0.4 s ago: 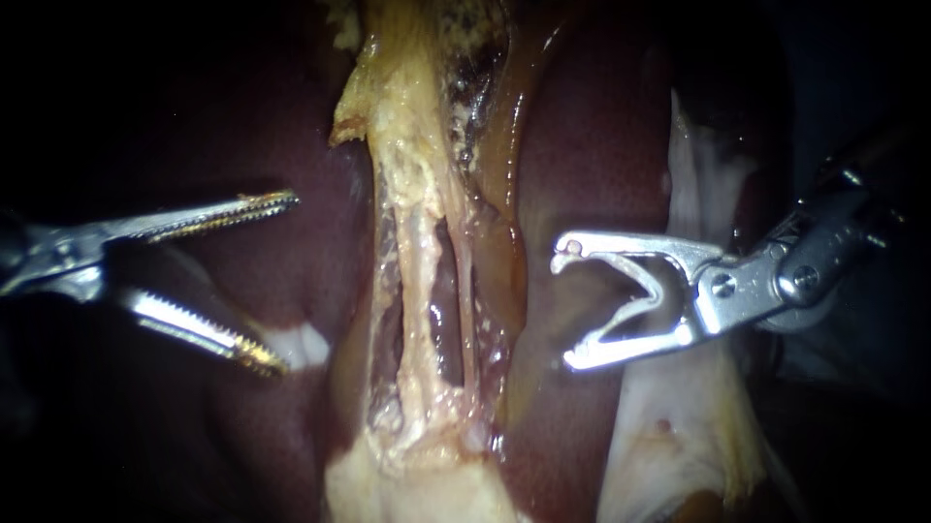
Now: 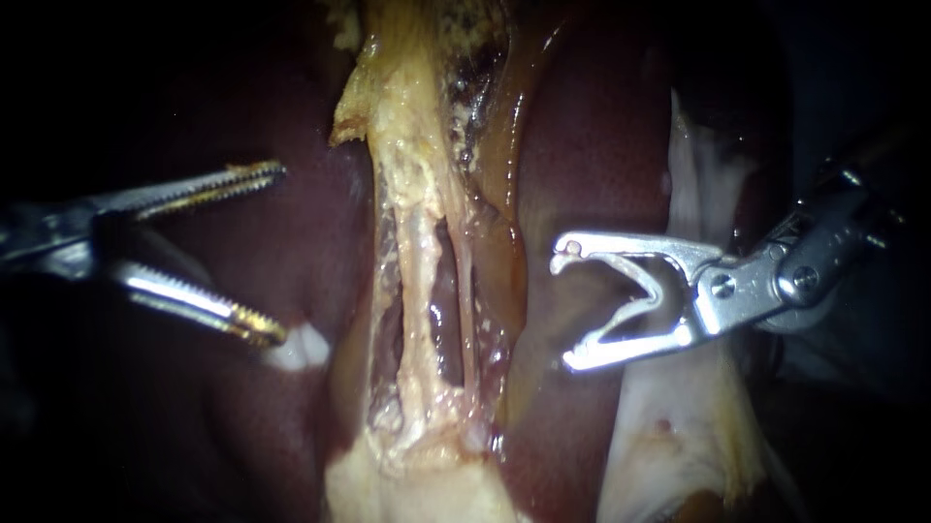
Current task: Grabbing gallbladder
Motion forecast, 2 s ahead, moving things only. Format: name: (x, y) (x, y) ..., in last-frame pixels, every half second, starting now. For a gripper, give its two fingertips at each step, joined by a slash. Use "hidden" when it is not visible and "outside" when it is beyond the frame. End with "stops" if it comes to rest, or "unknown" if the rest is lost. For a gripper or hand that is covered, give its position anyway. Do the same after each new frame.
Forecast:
left gripper: (282, 170)/(285, 340) (321, 62)/(343, 189) (349, 48)/(367, 147) (360, 76)/(367, 128) (368, 99)/(367, 113)

